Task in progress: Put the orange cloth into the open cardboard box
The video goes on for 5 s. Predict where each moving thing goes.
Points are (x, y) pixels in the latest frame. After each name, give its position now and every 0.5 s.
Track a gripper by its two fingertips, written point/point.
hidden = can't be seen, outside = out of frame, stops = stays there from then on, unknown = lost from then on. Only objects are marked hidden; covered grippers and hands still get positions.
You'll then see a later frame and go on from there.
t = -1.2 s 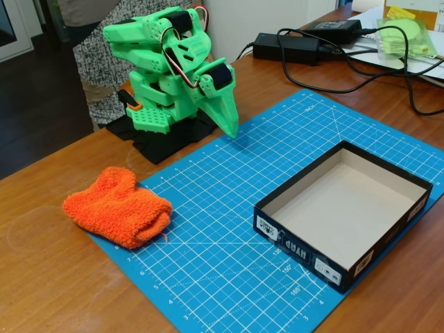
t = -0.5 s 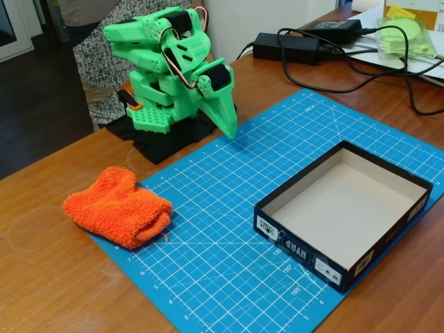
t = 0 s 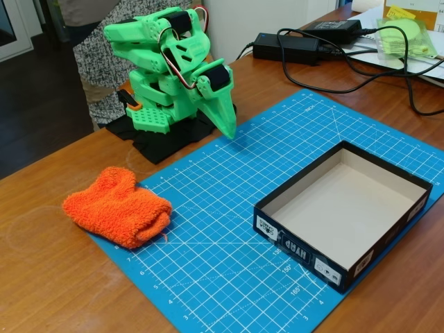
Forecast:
orange cloth: (119, 209) (119, 209) (119, 209) (118, 210) (117, 211) (176, 161) (235, 111) (290, 90) (327, 171) (350, 199) (355, 204)
gripper: (232, 137)/(232, 137) (223, 130)/(225, 129) (193, 115)/(206, 103) (92, 161)/(144, 171) (83, 203)/(136, 214) (76, 231)/(97, 236) (112, 177)/(115, 177) (287, 103)/(289, 101) (319, 189)/(321, 189) (327, 208)/(352, 210) (291, 126)/(301, 114)

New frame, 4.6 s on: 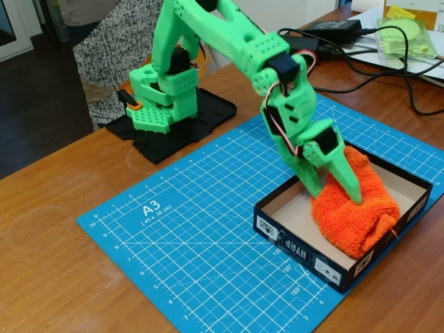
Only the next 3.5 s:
gripper: (323, 204)/(349, 208) (271, 105)/(278, 91) (215, 151)/(218, 149) (217, 149)/(218, 149) (219, 148)/(219, 148) (215, 149)/(215, 149) (211, 151)/(211, 151) (203, 153)/(203, 153)

